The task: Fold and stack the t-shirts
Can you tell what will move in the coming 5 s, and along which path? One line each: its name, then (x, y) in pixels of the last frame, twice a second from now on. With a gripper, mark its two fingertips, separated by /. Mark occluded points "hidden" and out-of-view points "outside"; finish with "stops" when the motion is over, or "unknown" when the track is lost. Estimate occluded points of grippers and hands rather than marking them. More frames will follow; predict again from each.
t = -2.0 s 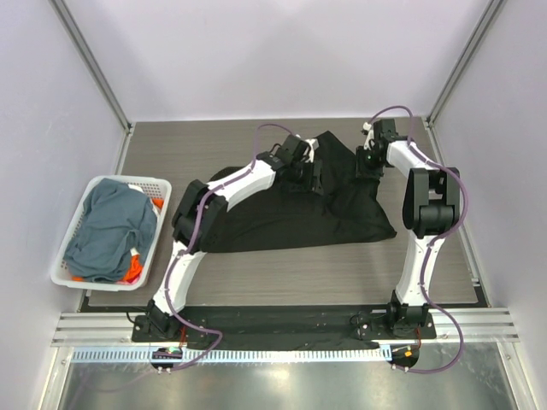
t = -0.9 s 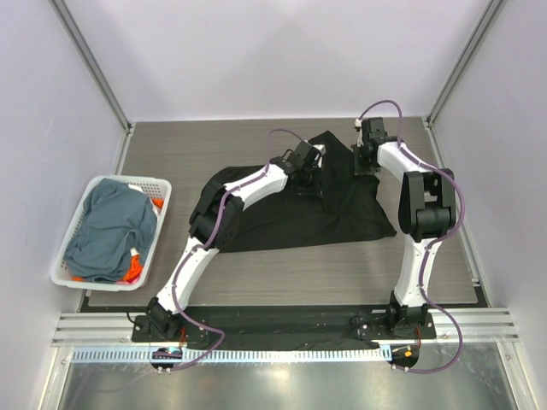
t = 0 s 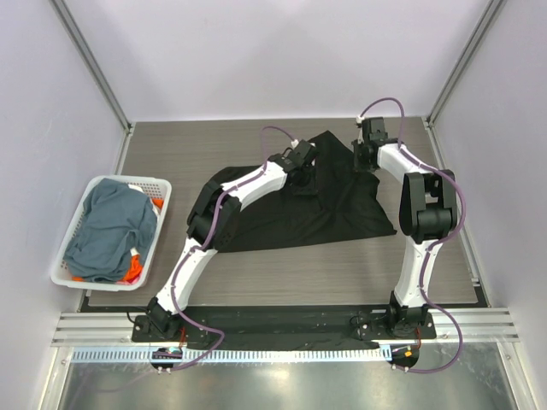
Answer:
black t-shirt: (300, 202) (301, 202) (306, 203) (315, 206) stops
robot's left gripper: (309, 195)/(315, 195) (271, 190)/(279, 189) (215, 213)/(220, 212) (201, 241)/(206, 239) (211, 189)/(224, 185) (219, 184)/(230, 181) (228, 180)/(237, 177) (238, 181)/(248, 178) (245, 186)/(253, 184) (256, 190)/(263, 188) (237, 174)/(248, 171)
robot's right gripper: (356, 171)/(361, 171) (366, 191)/(371, 193) (376, 222)/(380, 223) (400, 232)/(404, 235) (399, 213)/(409, 219) (372, 163)/(382, 167) (354, 136)/(366, 139) (347, 137)/(349, 137) (349, 137)/(349, 137) stops

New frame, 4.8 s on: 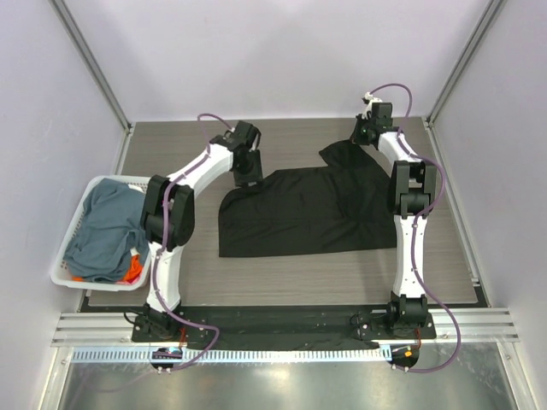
black t-shirt: (319, 208) (319, 208) (319, 208) (315, 205) (305, 199) (305, 199) (305, 199) (303, 198) (301, 196) stops
robot's left gripper: (249, 186)/(260, 184) (240, 181)/(251, 177) (253, 193)/(253, 193) (247, 181)/(247, 181) (234, 167)/(236, 167) (231, 172)/(238, 170) (233, 174)/(233, 174) (222, 163)/(222, 163) (216, 155)/(216, 155) (218, 156)/(218, 156) (213, 161)/(213, 161)
robot's right gripper: (350, 139)/(350, 139) (350, 140)/(350, 140) (351, 138)/(351, 138) (347, 134)/(347, 134) (348, 134)/(348, 134) (348, 134)/(348, 134) (348, 134)/(348, 134) (349, 134)/(349, 134) (354, 134)/(354, 134) (357, 127)/(357, 127) (366, 126)/(366, 126)

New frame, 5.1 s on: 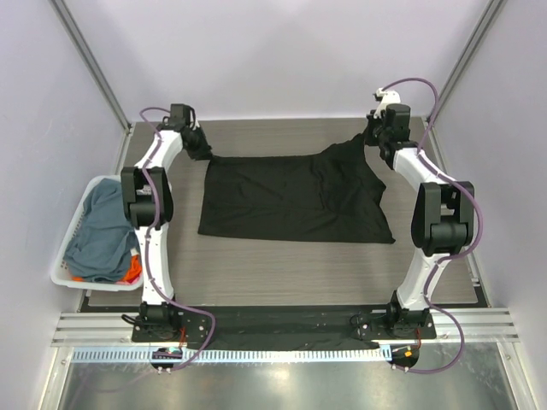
black t-shirt: (299, 195) (297, 196) (297, 201) (296, 206) stops
robot's left gripper: (213, 157)/(213, 157) (214, 157)/(214, 157) (212, 164)/(212, 164) (211, 177)/(211, 177) (209, 181)/(209, 181) (202, 186)/(208, 183) (207, 192)/(213, 189) (209, 196)/(214, 194) (206, 191)/(213, 187) (211, 193)/(211, 193) (209, 191)/(209, 191)
robot's right gripper: (367, 132)/(367, 132) (372, 142)/(372, 142) (374, 154)/(374, 154) (374, 168)/(374, 168) (378, 179)/(378, 179) (376, 202)/(376, 202) (374, 204)/(374, 204) (373, 204)/(373, 204) (372, 205)/(372, 205) (372, 204)/(372, 204) (375, 199)/(375, 199)

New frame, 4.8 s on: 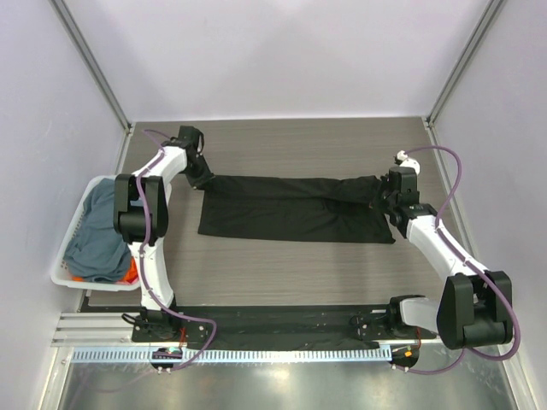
robot's left gripper: (211, 189)/(211, 189) (208, 192)/(208, 192) (206, 194)/(206, 194) (206, 195)/(206, 195) (201, 193)/(206, 191) (220, 180)/(228, 177) (229, 209)/(237, 206) (230, 207)/(237, 204) (244, 208)/(251, 205) (292, 216)/(299, 215) (309, 224)/(316, 223)
robot's right gripper: (374, 199)/(374, 199) (375, 209)/(375, 209) (372, 223)/(372, 223) (366, 229)/(366, 229) (363, 231)/(368, 233) (341, 209)/(355, 211) (332, 211)/(346, 210) (317, 217)/(331, 215) (315, 225)/(328, 225) (358, 234)/(369, 241) (361, 240)/(369, 248)

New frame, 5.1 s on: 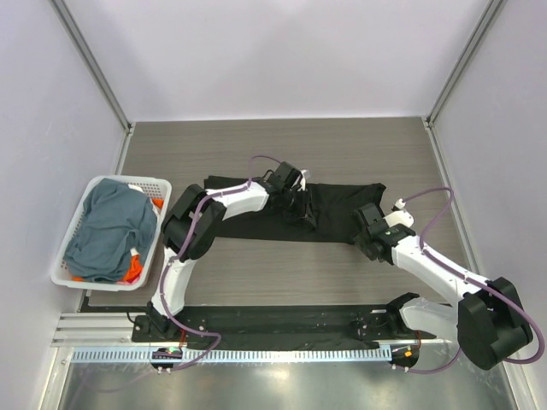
robot's left gripper: (309, 226)/(316, 225) (314, 224)/(320, 224) (317, 226)/(321, 226) (319, 228)/(322, 227) (319, 226)/(319, 226) (313, 229)/(313, 229) (313, 219)/(316, 219) (307, 214)/(311, 214) (281, 210)/(286, 209) (300, 221)/(307, 220) (313, 227)/(320, 226)
robot's right gripper: (358, 240)/(367, 248) (355, 237)/(361, 244) (357, 242)/(358, 243) (352, 243)/(352, 243) (353, 244)/(353, 244) (354, 244)/(354, 244) (354, 235)/(354, 235) (359, 220)/(359, 220) (352, 215)/(352, 215) (356, 228)/(356, 228) (356, 234)/(356, 234)

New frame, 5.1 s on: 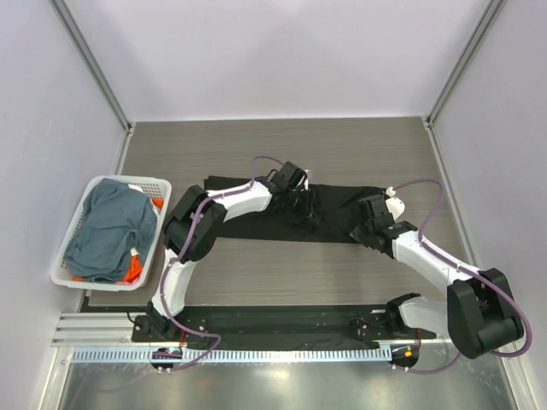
robot's left gripper: (313, 227)/(320, 226) (317, 229)/(317, 229) (315, 229)/(315, 229) (321, 207)/(324, 206) (314, 200)/(317, 198) (310, 207)/(315, 206) (318, 227)/(324, 226) (321, 226)/(321, 226) (308, 226)/(311, 226) (308, 221)/(314, 221) (311, 227)/(313, 227)
robot's right gripper: (356, 234)/(356, 234) (356, 236)/(356, 236) (357, 236)/(357, 236) (354, 223)/(354, 223) (361, 215)/(362, 215) (365, 211)/(365, 211) (365, 225)/(365, 225) (359, 231)/(359, 231) (355, 228)/(359, 231) stops

